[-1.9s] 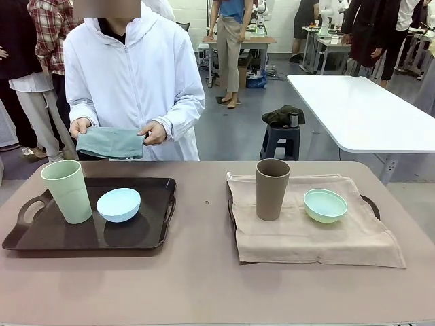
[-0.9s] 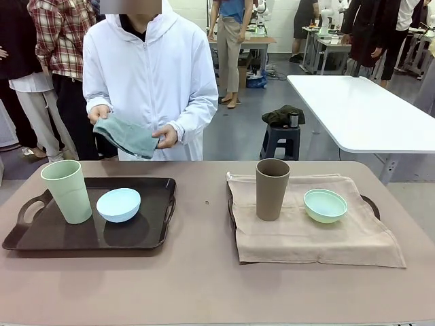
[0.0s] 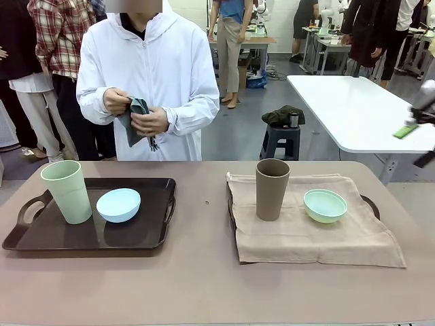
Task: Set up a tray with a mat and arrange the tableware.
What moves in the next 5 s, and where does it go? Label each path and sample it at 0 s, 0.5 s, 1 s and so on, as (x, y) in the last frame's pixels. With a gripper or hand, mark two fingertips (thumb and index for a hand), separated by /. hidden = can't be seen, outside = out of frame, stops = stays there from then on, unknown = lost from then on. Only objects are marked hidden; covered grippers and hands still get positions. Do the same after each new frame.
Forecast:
teal cloth mat: (137, 122) (131, 131) (130, 141) (130, 141) (130, 141) (128, 140) (124, 137) (119, 134) (118, 127) (119, 118) (119, 109)
hand on the left: (130, 101)/(126, 105) (121, 110)/(117, 115) (126, 104)/(124, 110) (125, 104)/(123, 111) (123, 103)/(122, 111) (117, 103)/(117, 111) (104, 102)/(104, 111) (92, 101)/(91, 111) (90, 87)/(89, 96) (90, 69)/(89, 77) (91, 51)/(89, 58)
hand on the right: (145, 109)/(132, 115) (136, 101)/(129, 109) (132, 105)/(129, 114) (130, 106)/(129, 114) (128, 106)/(129, 113) (135, 106)/(136, 112) (155, 104)/(154, 112) (174, 102)/(172, 111) (179, 109)/(176, 118) (180, 119)/(177, 127) (181, 128)/(177, 137)
robot's left gripper: outside outside (42, 112)/(54, 118) (16, 120)/(30, 125) (19, 120)/(32, 125) (19, 120)/(32, 125) (12, 126)/(30, 125) (1, 158)/(22, 143) (11, 159)/(21, 145) (12, 160)/(22, 145) (9, 182)/(27, 165)
robot's right gripper: (411, 164)/(389, 138) (316, 161)/(283, 142) (261, 167)/(232, 153) (268, 162)/(238, 148) (268, 163)/(237, 149) (268, 163)/(238, 149) (244, 167)/(212, 155) (192, 173)/(159, 168) (173, 178)/(142, 176) (174, 180)/(142, 178) (165, 183)/(135, 183)

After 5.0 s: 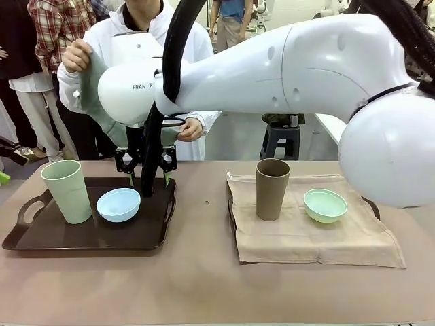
light green cup: (67, 191) (67, 191) (67, 191) (68, 191) (69, 190) (73, 188) (74, 188) (74, 188) (71, 184) (52, 160) (30, 128)
light blue bowl: (118, 204) (118, 204) (118, 204) (118, 204) (118, 204) (118, 204) (117, 204) (115, 204) (115, 203) (114, 187) (107, 152)
teal cloth mat: (119, 109) (128, 106) (131, 106) (131, 111) (132, 119) (122, 122) (127, 125) (131, 129) (133, 129) (129, 120) (120, 103)
hand on the left: (91, 51)/(89, 58) (112, 53)/(107, 62) (116, 60)/(112, 68) (112, 71)/(110, 78) (108, 82)/(108, 90) (107, 84)/(99, 91) (111, 89)/(104, 95) (114, 93)/(110, 100) (112, 95)/(110, 102) (92, 85)/(90, 92) (54, 48)/(56, 56)
hand on the right: (181, 128)/(177, 137) (164, 126)/(160, 133) (156, 115)/(152, 122) (156, 111)/(151, 118) (155, 107)/(150, 114) (148, 105)/(141, 111) (144, 104)/(138, 111) (140, 103)/(135, 110) (141, 100)/(135, 107) (155, 85)/(151, 92) (176, 62)/(171, 69)
robot's left gripper: (9, 182)/(27, 165) (16, 191)/(35, 173) (40, 186)/(56, 168) (41, 187)/(57, 168) (51, 195)/(67, 177) (66, 202)/(82, 185) (83, 199)/(89, 193) (80, 200)/(89, 191) (72, 202)/(86, 186) (48, 172)/(64, 154) (29, 147)/(45, 125)
robot's right gripper: (165, 183)/(135, 183) (161, 190)/(132, 191) (159, 192)/(130, 192) (159, 193)/(130, 193) (159, 201)/(131, 202) (155, 205)/(127, 206) (145, 208)/(130, 209) (139, 207)/(131, 207) (137, 206)/(135, 206) (138, 183)/(137, 183) (138, 152)/(136, 152)

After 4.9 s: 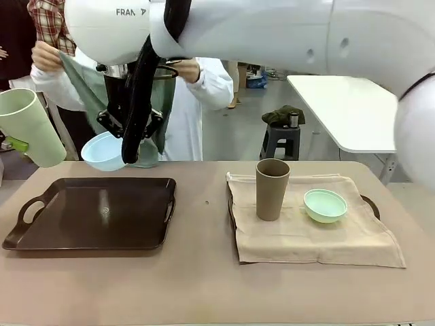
teal cloth mat: (120, 103) (116, 104) (110, 113) (104, 139) (97, 173) (94, 192) (91, 212) (88, 228) stops
hand on the left: (59, 52)/(61, 60) (36, 34)/(39, 43) (31, 50)/(30, 59) (19, 84)/(12, 90) (16, 155)/(12, 160) (18, 171)/(10, 178) (20, 187)/(7, 196) (27, 196)/(11, 206) (51, 178)/(40, 184) (71, 154)/(64, 159) outside
hand on the right: (173, 63)/(169, 70) (186, 58)/(181, 65) (176, 65)/(171, 71) (166, 100)/(165, 106) (169, 165)/(171, 171) (169, 176)/(173, 186) (169, 188)/(175, 202) (170, 193)/(178, 209) (177, 175)/(180, 183) (181, 154)/(181, 159) outside

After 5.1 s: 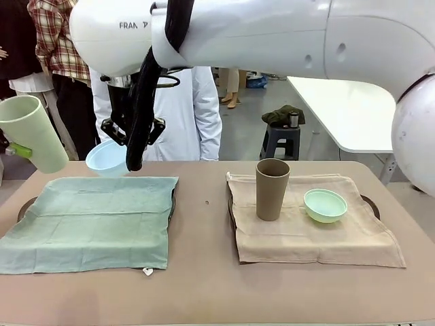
light green cup: (33, 133) (52, 174) (62, 176) (63, 175) (57, 184) stops
light blue bowl: (110, 158) (123, 188) (123, 201) (121, 201) (124, 203) stops
robot's left gripper: (33, 156)/(50, 134) (53, 192)/(68, 173) (65, 190)/(77, 171) (64, 191)/(76, 173) (57, 200)/(70, 182) (56, 201)/(71, 182) (41, 201)/(58, 180) (18, 198)/(35, 175) outside/(9, 158) (19, 161)/(24, 136) (39, 152)/(37, 131)
robot's right gripper: (140, 160)/(138, 160) (145, 191)/(144, 191) (143, 201)/(142, 201) (143, 202)/(142, 202) (146, 204)/(145, 204) (156, 204)/(134, 204) (157, 195)/(130, 195) (168, 190)/(135, 190) (174, 177)/(138, 176) (182, 158)/(142, 158) (190, 157)/(151, 157)

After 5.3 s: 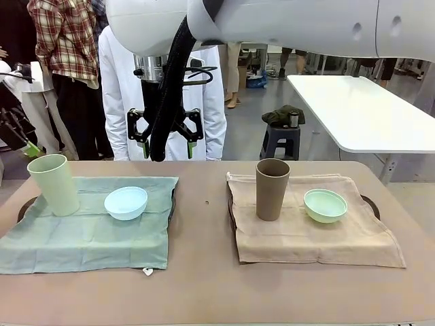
robot's left gripper: (36, 154)/(33, 133) (45, 157)/(21, 154) (45, 158)/(21, 155) (44, 158)/(21, 155) (44, 158)/(21, 155) (29, 155)/(8, 158) (6, 146)/outside outside outside outside (2, 149)/outside
robot's right gripper: (188, 157)/(149, 156) (182, 157)/(143, 155) (183, 157)/(144, 155) (181, 157)/(142, 155) (184, 156)/(145, 155) (219, 144)/(181, 134) (270, 154)/(236, 131) (306, 161)/(281, 129) (357, 166)/(342, 126) (386, 160)/(373, 119) (396, 173)/(377, 137)

